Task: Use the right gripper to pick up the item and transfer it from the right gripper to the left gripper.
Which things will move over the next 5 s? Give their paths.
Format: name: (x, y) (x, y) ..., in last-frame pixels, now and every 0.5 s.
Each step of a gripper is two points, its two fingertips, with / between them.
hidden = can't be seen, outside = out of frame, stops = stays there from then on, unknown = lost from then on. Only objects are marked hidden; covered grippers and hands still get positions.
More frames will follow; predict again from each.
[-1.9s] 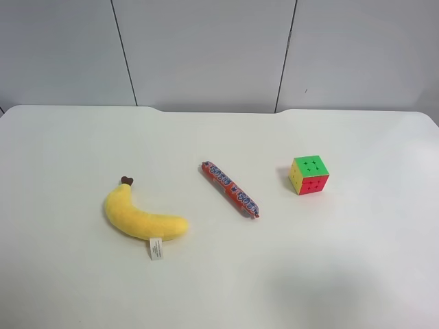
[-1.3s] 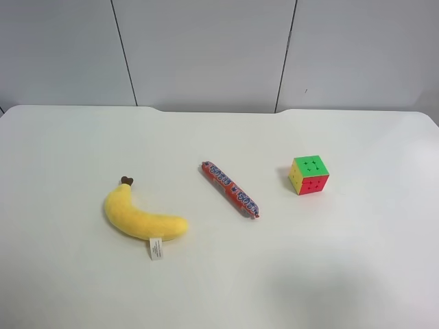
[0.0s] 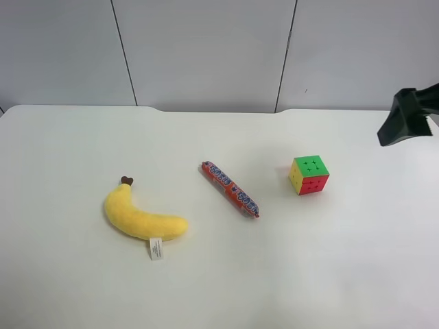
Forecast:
Rubik's cube: (309, 175) (309, 175) (309, 175) (309, 175) (309, 175) (309, 175) (309, 175) (309, 174) (311, 168) (312, 136) (267, 144)
right gripper: (381, 145)/(438, 145) (329, 133)/(383, 133) (316, 146)/(367, 145) (303, 160)/(351, 156) (293, 170)/(339, 165) (290, 176)/(334, 170) (289, 180)/(331, 174) (297, 180)/(327, 171) (298, 173)/(329, 164) (298, 141)/(332, 135) (256, 152)/(281, 140)

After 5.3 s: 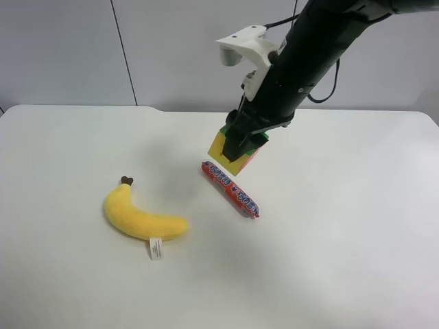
Rubik's cube: (237, 150) (202, 154) (173, 157) (154, 154) (141, 148) (132, 143) (121, 138) (115, 133) (112, 130) stops
left gripper: outside outside (62, 152)/(15, 170) (102, 138)/(47, 159) (123, 130)/(71, 157) (138, 125)/(91, 156) (145, 123)/(100, 157) (142, 123)/(94, 151) (140, 124)/(90, 146) (139, 124)/(88, 145) (138, 125)/(86, 143)
right gripper: (228, 160)/(246, 144) (196, 170)/(211, 149) (168, 177)/(182, 151) (150, 175)/(164, 147) (137, 170)/(151, 141) (128, 165)/(143, 136) (115, 158)/(132, 130) (108, 154)/(126, 125) (105, 151)/(125, 119) (108, 149)/(129, 112) (111, 147)/(134, 104)

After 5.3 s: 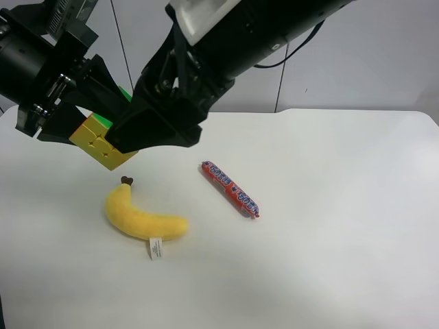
Rubik's cube: (112, 128) (112, 128) (112, 128) (112, 128) (112, 128) (112, 128) (112, 128) (112, 129) (103, 136) (93, 145) (83, 154)
left gripper: (138, 125)/(85, 143) (138, 125)/(85, 143) (138, 125)/(85, 143) (138, 125)/(85, 143) (138, 125)/(85, 143) (138, 125)/(85, 143) (138, 125)/(85, 143) (136, 128)/(84, 140) (125, 138)/(79, 144) (112, 150)/(73, 149) (99, 161)/(67, 154)
right gripper: (112, 145)/(136, 99) (213, 190)/(231, 119) (302, 296)/(311, 208) (394, 328)/(384, 255) outside outside outside outside outside outside outside

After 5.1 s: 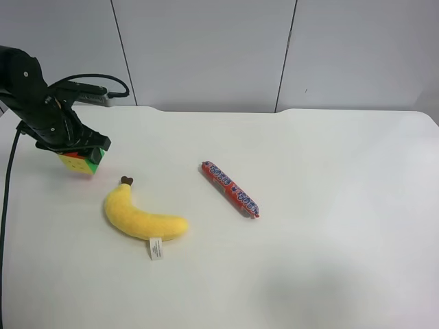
Rubik's cube: (82, 155) (84, 162) (89, 167) stops
left gripper: (97, 163)/(67, 155) (98, 170)/(68, 162) (108, 173)/(61, 163) (67, 150)/(10, 139) outside outside outside outside outside outside outside

